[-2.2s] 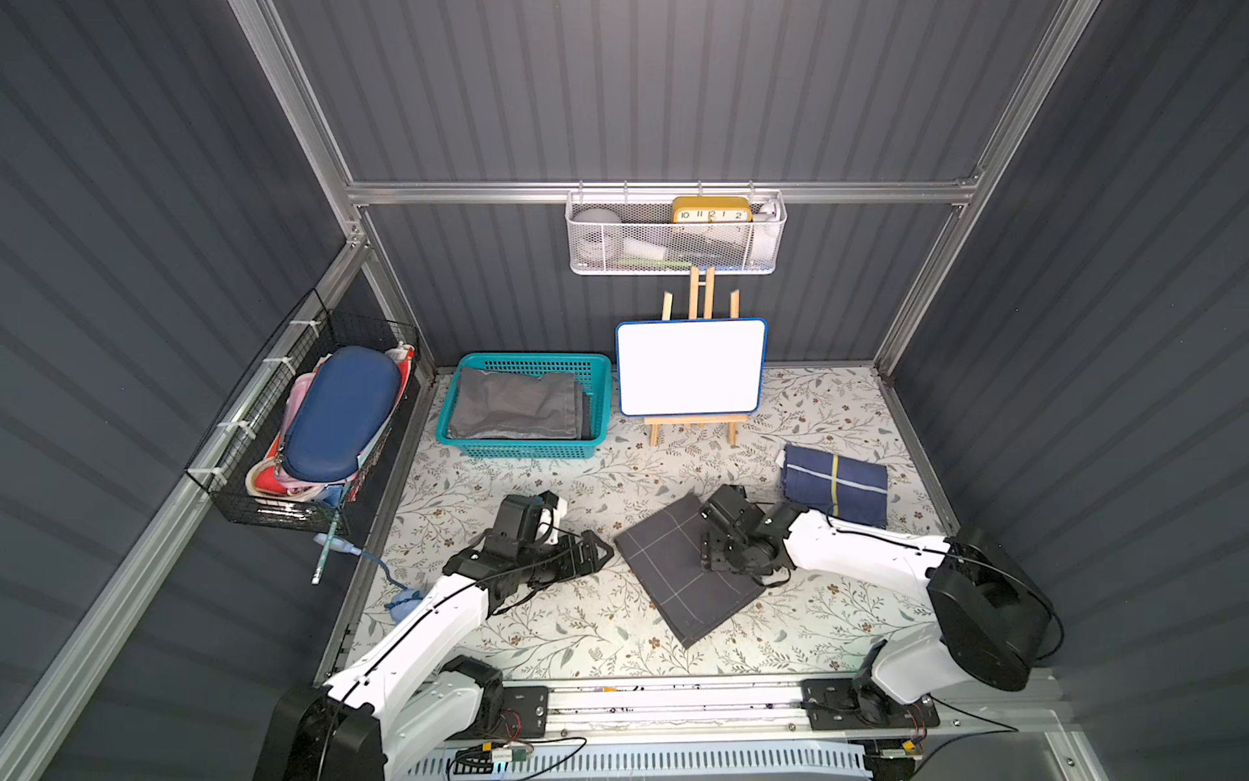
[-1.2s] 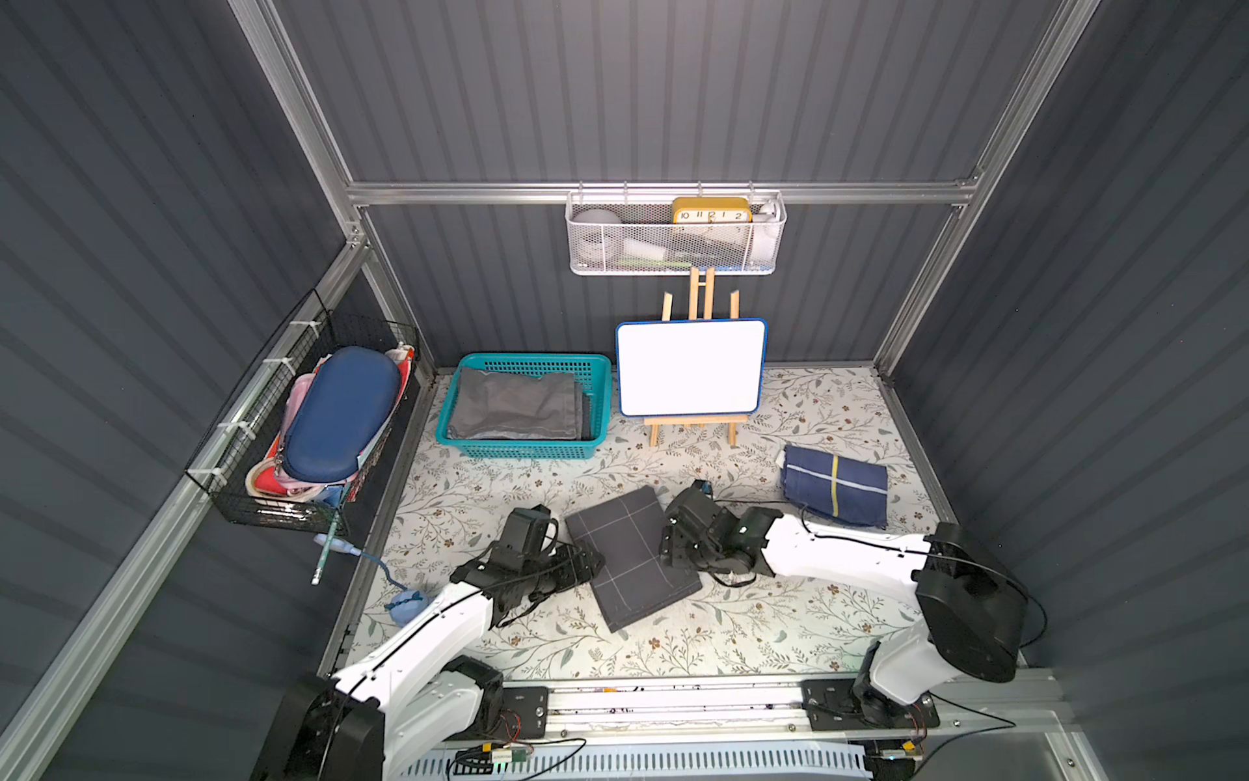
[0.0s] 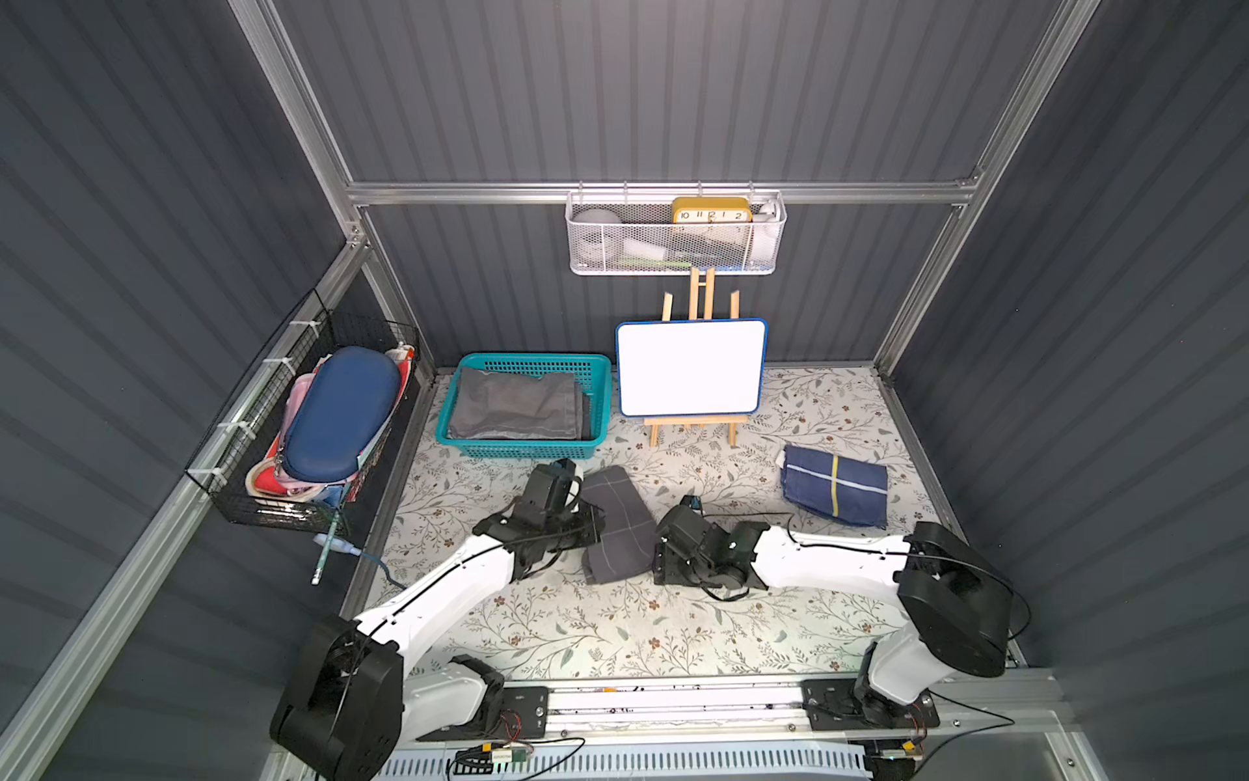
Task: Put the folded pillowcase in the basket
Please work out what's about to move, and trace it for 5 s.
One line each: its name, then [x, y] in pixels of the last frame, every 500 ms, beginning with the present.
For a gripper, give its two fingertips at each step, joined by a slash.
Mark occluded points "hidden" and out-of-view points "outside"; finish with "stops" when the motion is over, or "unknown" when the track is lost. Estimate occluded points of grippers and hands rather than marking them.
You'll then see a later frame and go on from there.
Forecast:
dark grey checked pillowcase: [617, 525] [610, 480] [593, 424] [561, 397] [537, 401] stops
robot's left gripper: [601, 521]/[601, 521] [603, 470]/[603, 470] [573, 389]/[573, 389] [551, 359]/[551, 359] [521, 380]/[521, 380] [512, 388]/[520, 390] [521, 364]/[543, 374] [507, 384]/[548, 398] [490, 378]/[537, 382] [489, 415]/[532, 406] [477, 406]/[518, 392]
robot's right gripper: [655, 566]/[690, 565] [671, 549]/[709, 548] [682, 556]/[719, 555] [688, 562]/[725, 561] stops

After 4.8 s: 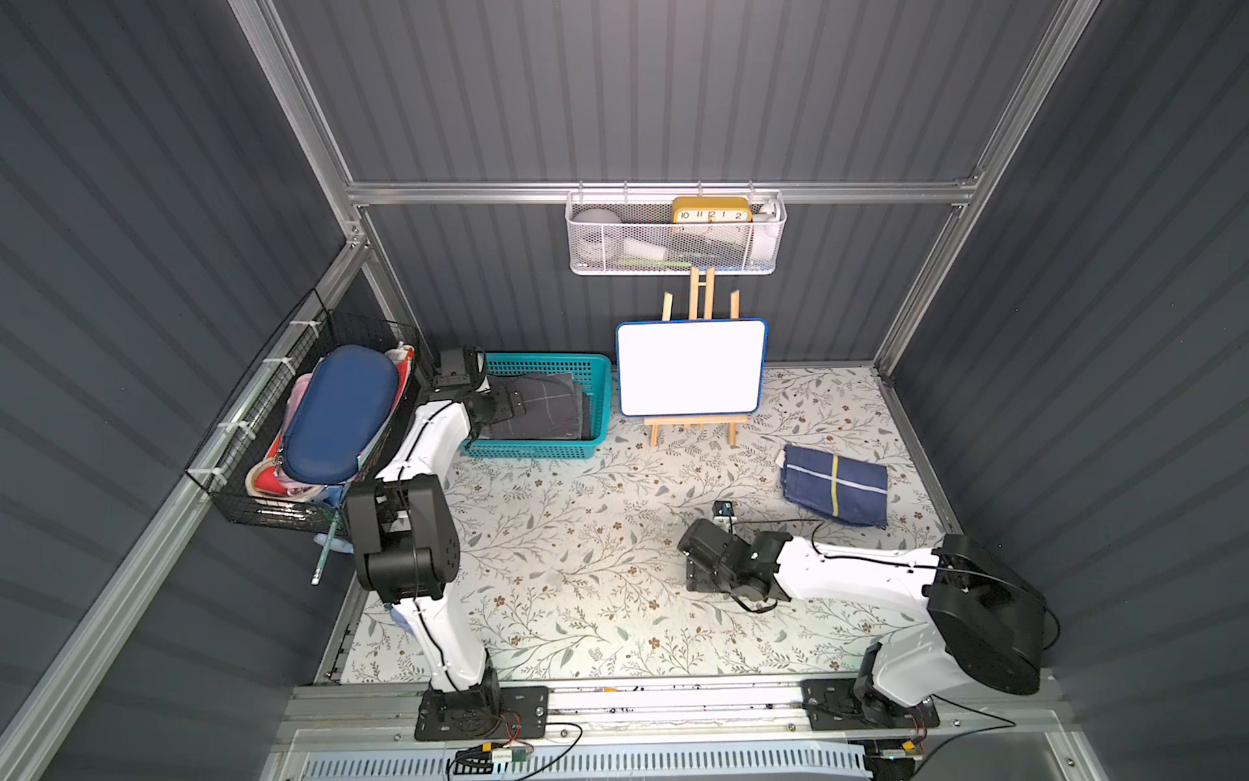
robot's left gripper: [478, 414]/[520, 402] [484, 408]/[521, 387] [503, 395]/[513, 390] [552, 327]/[555, 327] [541, 379]/[547, 379] [501, 388]/[539, 390] [508, 393]/[545, 393] [501, 386]/[534, 377] [505, 392]/[534, 377] [515, 392]/[536, 378] [526, 370]/[529, 369]

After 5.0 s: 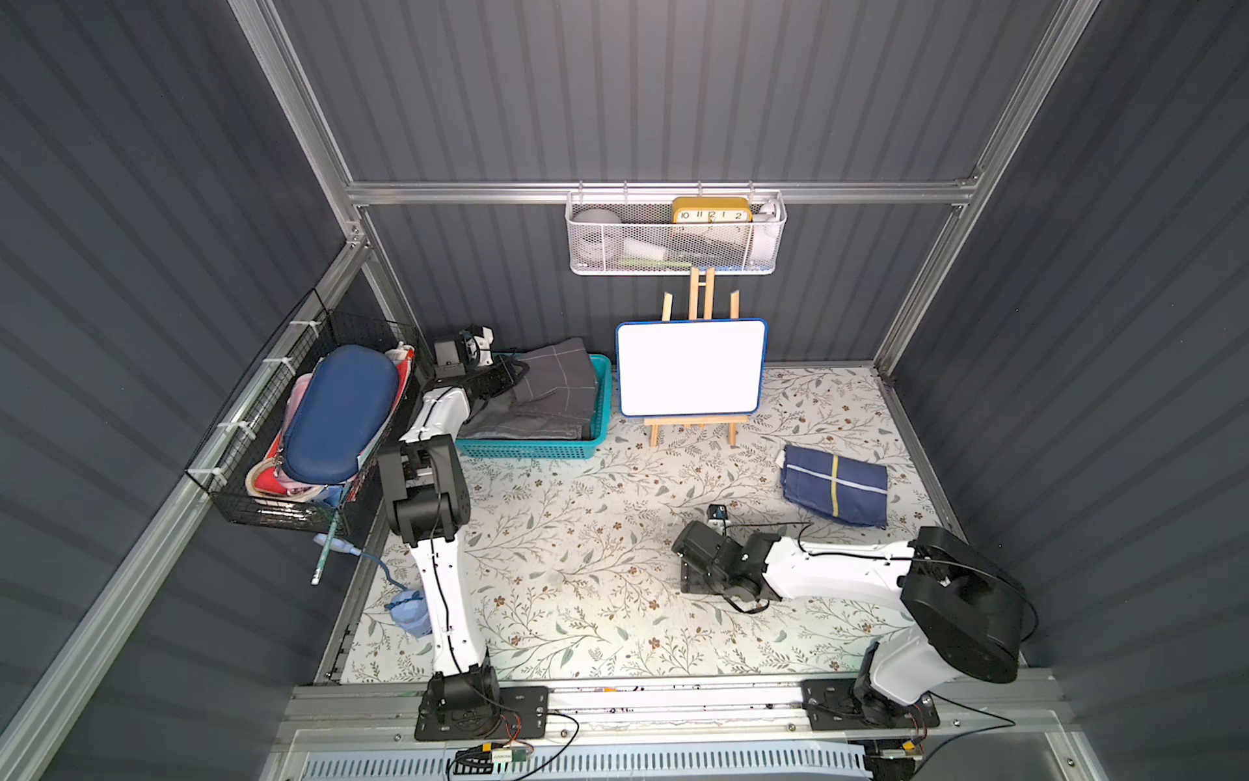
dark grey checked pillowcase: [539, 392] [542, 376] [548, 363] [546, 396] stops
robot's left gripper: [526, 370]/[529, 369] [558, 326]/[558, 326] [554, 333]/[554, 333] [551, 376]/[551, 376] [524, 366]/[530, 369] [490, 355]/[529, 369] [516, 339]/[557, 348] [514, 397]/[549, 391] [513, 352]/[554, 351] [505, 402]/[546, 392] [511, 440]/[551, 433]
robot's right gripper: [686, 572]/[723, 571] [686, 572]/[722, 571] [686, 572]/[722, 571] [685, 572]/[721, 571] [684, 571]/[719, 570] [683, 571]/[718, 570] [682, 571]/[718, 570] [690, 574]/[727, 572] [755, 512]/[796, 520] [801, 470]/[836, 486] [787, 479]/[819, 492]

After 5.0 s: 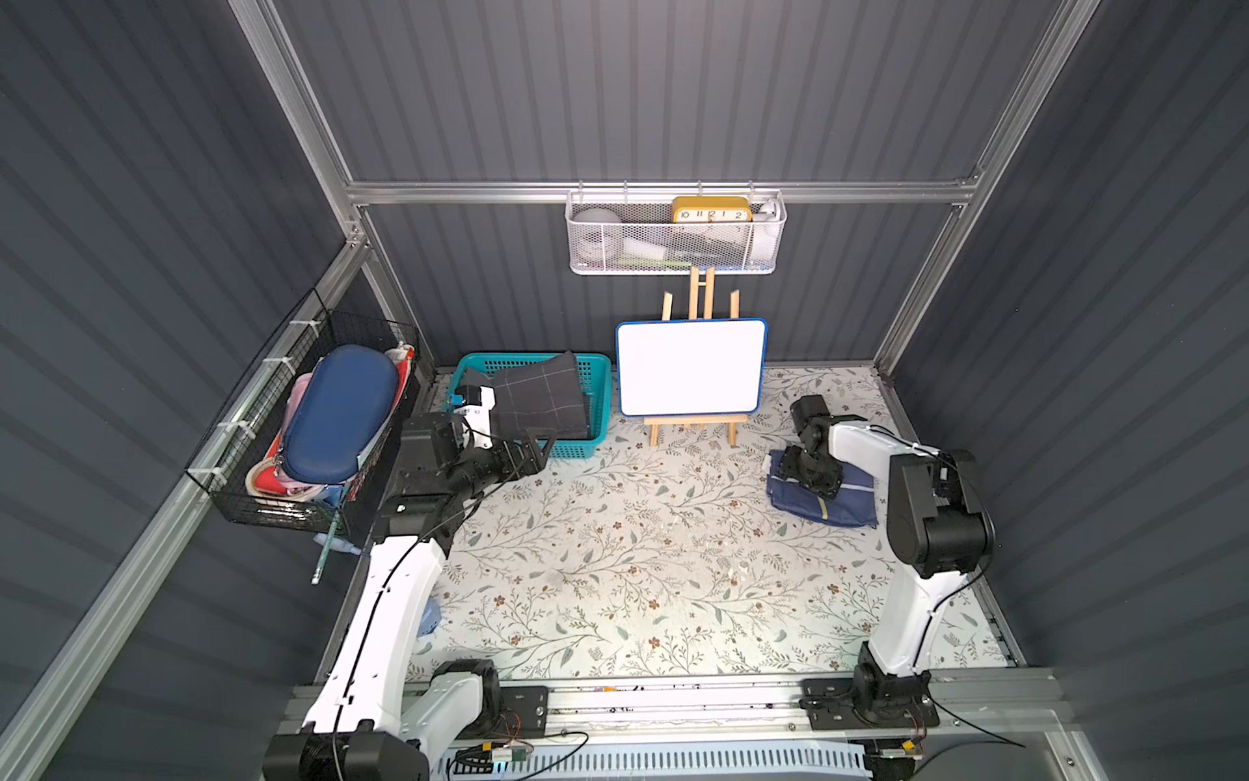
navy pillowcase with yellow stripe: [822, 490] [796, 516] [786, 523] [754, 528] [703, 539] [682, 548] [695, 551] [677, 533] [601, 461] [574, 389] [554, 359]
robot's left gripper: [513, 442]/[552, 435] [541, 487]/[575, 478] [556, 510]/[590, 503] [562, 514]/[595, 507] [593, 542]/[632, 539] [624, 528]/[661, 531] [660, 524]/[661, 524] [647, 493]/[647, 493] [574, 423]/[574, 423] [526, 347]/[526, 347] [524, 326]/[524, 326]
robot's right gripper: [784, 480]/[818, 493] [731, 522]/[766, 531] [762, 487]/[800, 501] [738, 520]/[774, 525] [656, 550]/[691, 553] [716, 535]/[753, 544] [725, 542]/[763, 551] stops

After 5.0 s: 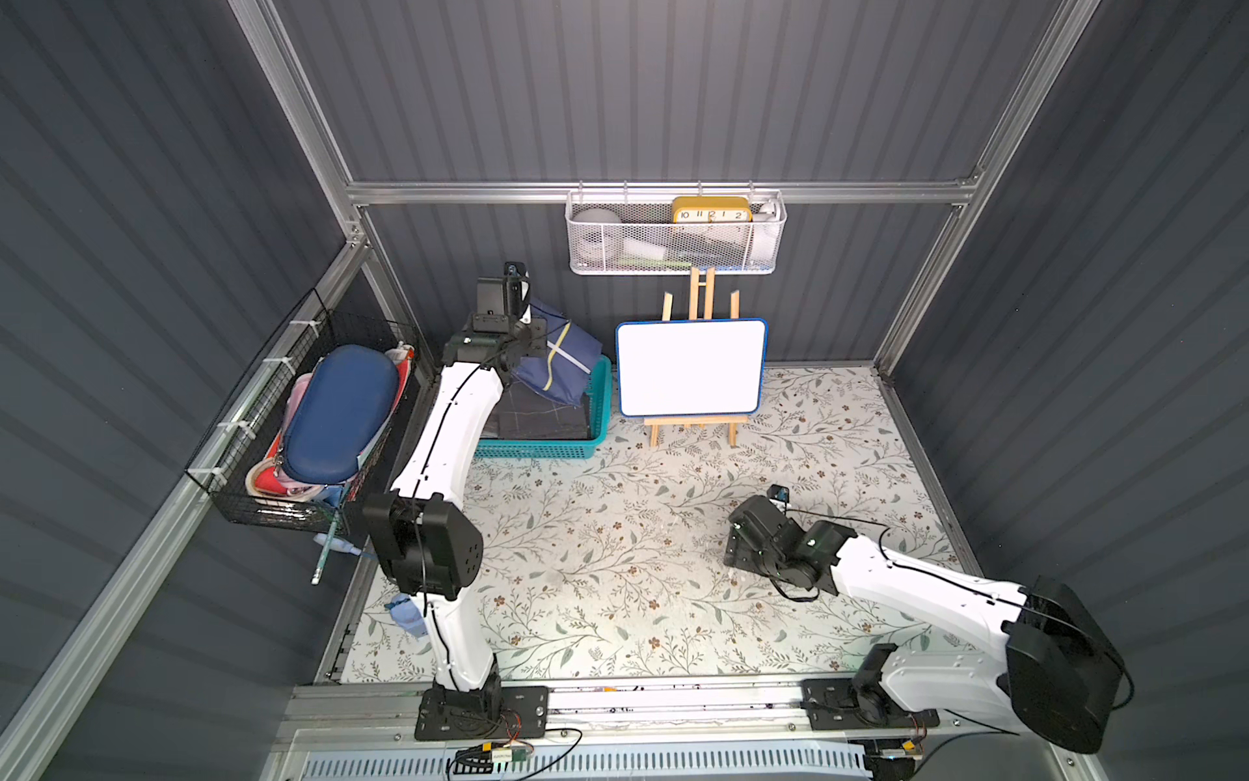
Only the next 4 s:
navy pillowcase with yellow stripe: [552, 357] [537, 390] stops
robot's left gripper: [525, 328]/[525, 328] [503, 375]/[503, 375] [491, 391]/[494, 391] [468, 382]/[508, 380] [494, 399]/[545, 399] [486, 458]/[536, 454] [491, 479]/[540, 481] [499, 468]/[545, 475] [495, 451]/[541, 456]
robot's right gripper: [731, 546]/[771, 554] [730, 548]/[771, 556] [730, 549]/[771, 556] [737, 540]/[778, 548] [772, 505]/[824, 515] [805, 492]/[863, 501] [814, 482]/[870, 490] [808, 482]/[859, 486] [812, 463]/[860, 470]

